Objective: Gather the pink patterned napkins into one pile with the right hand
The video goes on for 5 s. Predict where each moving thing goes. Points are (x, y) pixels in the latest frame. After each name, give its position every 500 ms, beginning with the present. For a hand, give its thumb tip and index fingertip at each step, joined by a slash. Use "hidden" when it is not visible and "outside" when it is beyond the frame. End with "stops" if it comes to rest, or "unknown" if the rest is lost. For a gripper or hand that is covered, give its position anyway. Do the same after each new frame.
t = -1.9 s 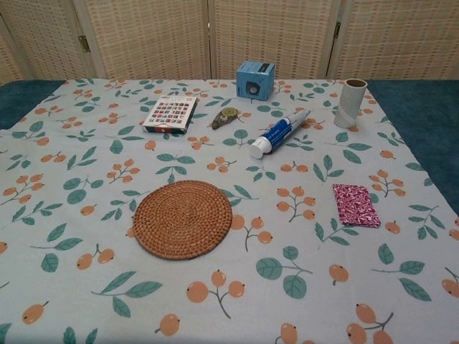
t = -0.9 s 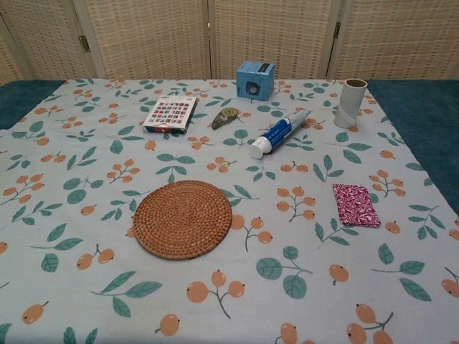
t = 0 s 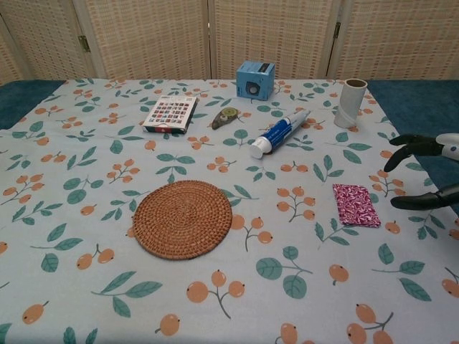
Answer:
pink patterned napkin: (356, 204) (355, 204) (352, 204) (351, 221) (354, 248) (354, 248) (355, 248) (369, 245) (369, 245) (352, 250) (334, 252)
pink patterned napkin: (356, 205) (355, 205) (352, 204) (353, 216) (354, 231) (354, 231) (355, 241) (369, 242) (373, 241) stops
right robot hand: (392, 202)/(385, 171) (367, 213)/(366, 185) (349, 226)/(350, 196) (354, 252)/(349, 214) (372, 270)/(360, 229) (356, 255)/(350, 219) (353, 253)/(348, 219) (383, 258)/(377, 222) (401, 259)/(393, 220) (374, 276)/(363, 234) (370, 280)/(357, 235)

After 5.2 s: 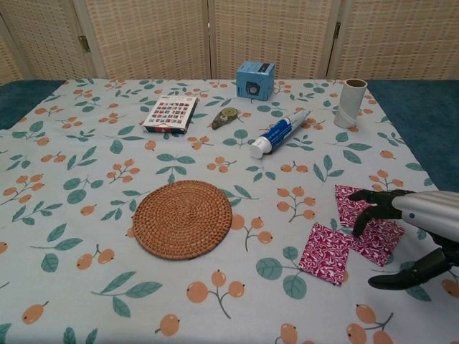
pink patterned napkin: (374, 238) (390, 247) (400, 248) (408, 251) (418, 256) stops
right robot hand: (369, 282)/(355, 236) (392, 288)/(376, 242) (393, 281)/(377, 235) (395, 288)/(378, 243) (406, 278)/(387, 230) (396, 242)/(378, 194) (369, 227)/(354, 182) (361, 227)/(349, 183) (360, 230)/(349, 186) (366, 230)/(352, 186) (372, 230)/(354, 185)

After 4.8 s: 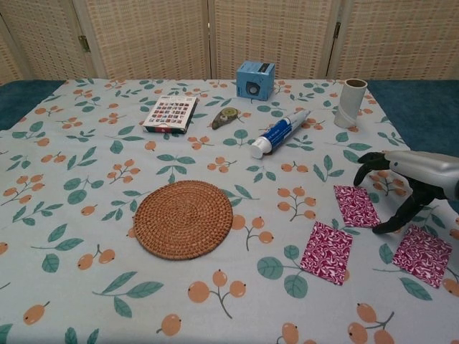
pink patterned napkin: (356, 206) (354, 206) (356, 204) (336, 223) (335, 235) (333, 243) (329, 249) (328, 254) stops
right robot hand: (373, 230)/(356, 185) (370, 231)/(351, 186) (377, 227)/(354, 181) (359, 251)/(336, 200) (358, 266)/(337, 212) (354, 276)/(336, 220) (349, 278)/(332, 220) (360, 273)/(337, 208) (407, 262)/(374, 197) (454, 274)/(422, 211) (458, 298)/(444, 236)

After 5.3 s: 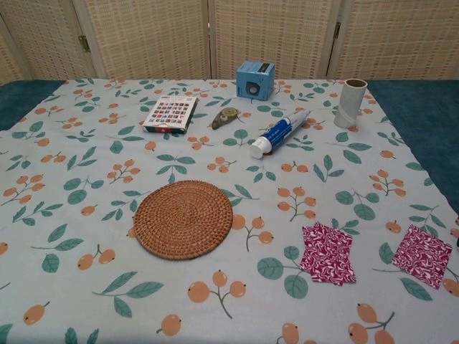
pink patterned napkin: (422, 256) (419, 255) (411, 254) (406, 256) (406, 256) (405, 255) (405, 255) (409, 256) (377, 252) (336, 247) (327, 249)
right robot hand: (458, 305)/(458, 245) (458, 306)/(449, 248) (453, 298)/(426, 241) (437, 285)/(406, 228) (426, 288)/(395, 226) (418, 288)/(389, 226) (416, 287)/(388, 227) (419, 289)/(391, 228) (386, 283)/(361, 223) (344, 277)/(322, 218) (334, 279)/(316, 221)

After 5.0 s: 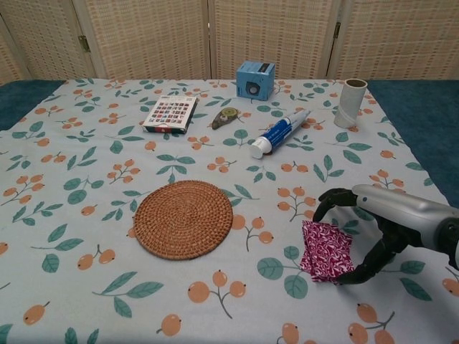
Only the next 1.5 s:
right robot hand: (334, 279)/(316, 221) (337, 269)/(313, 205) (458, 168)/(432, 116) outside

